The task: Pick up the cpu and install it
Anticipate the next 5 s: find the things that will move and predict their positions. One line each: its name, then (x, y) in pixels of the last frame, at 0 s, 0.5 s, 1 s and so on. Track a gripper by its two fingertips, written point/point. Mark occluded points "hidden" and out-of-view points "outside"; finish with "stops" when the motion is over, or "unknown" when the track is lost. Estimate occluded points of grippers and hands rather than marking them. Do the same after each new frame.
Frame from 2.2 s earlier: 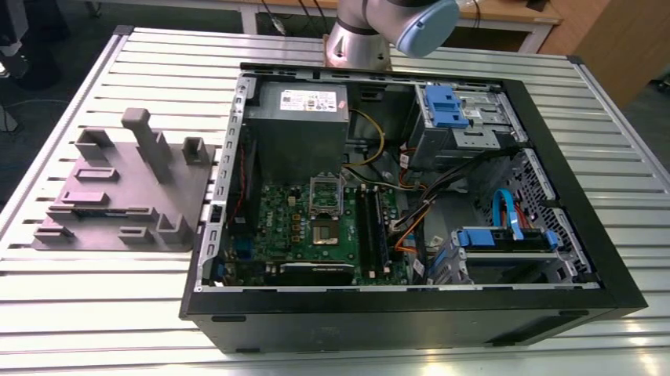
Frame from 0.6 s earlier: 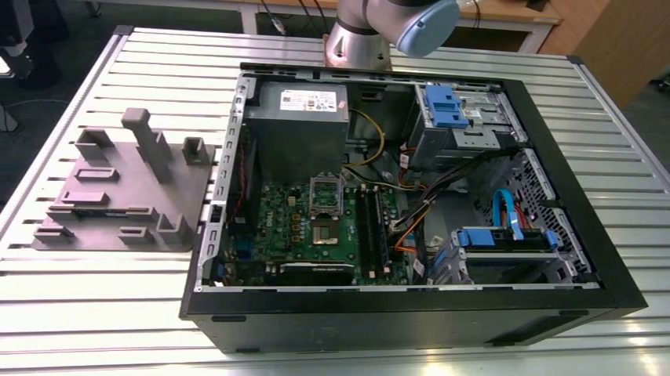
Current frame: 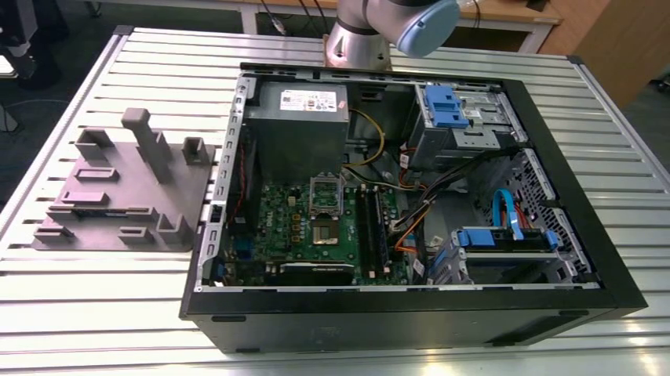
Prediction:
shiny square CPU in black holder: (2, 66) (3, 66) (4, 66) (5, 66) (12, 66) (18, 66) (19, 66) (20, 67) stops
gripper: (33, 82)/outside (34, 82)/outside (36, 82)/outside (37, 82)/(0, 81) (39, 82)/(2, 81) (51, 82)/(14, 81) (52, 82)/(15, 81) stops

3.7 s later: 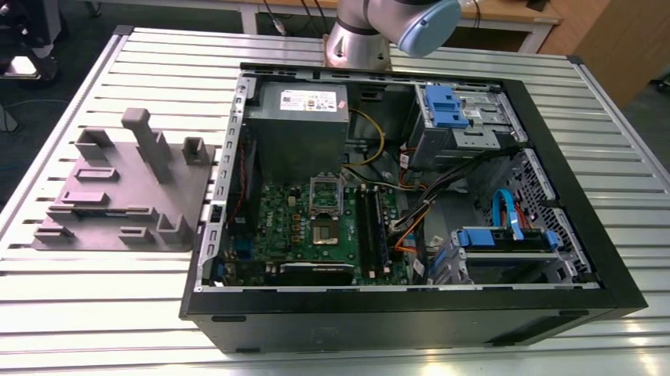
shiny square CPU in black holder: (21, 67) (22, 67) (24, 67) (25, 67) (27, 67) (28, 67) (30, 67) (32, 67) stops

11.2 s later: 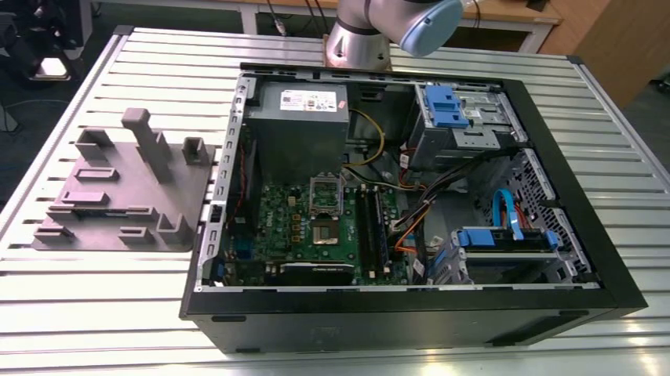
shiny square CPU in black holder: (52, 68) (54, 68) (55, 68) (57, 68) (58, 68) (59, 68) (61, 68) (62, 68) stops

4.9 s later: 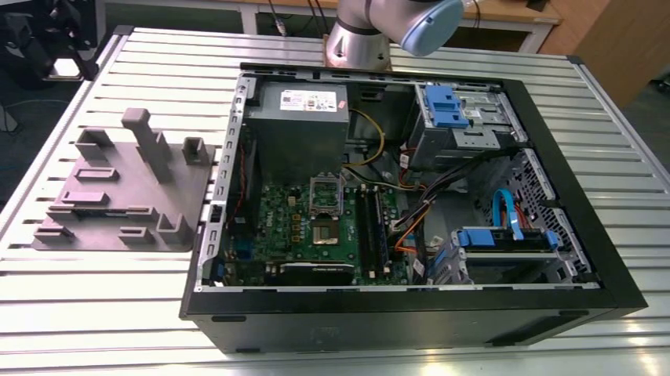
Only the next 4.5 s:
shiny square CPU in black holder: (66, 68) (67, 68) (69, 68) (73, 68) (74, 68) (76, 68) stops
gripper: (94, 83)/(58, 82) (95, 83)/(59, 82) (96, 83)/(60, 82) (101, 83)/(64, 83) (102, 83)/(66, 83) (103, 83)/(67, 83) (104, 83)/(68, 83) stops

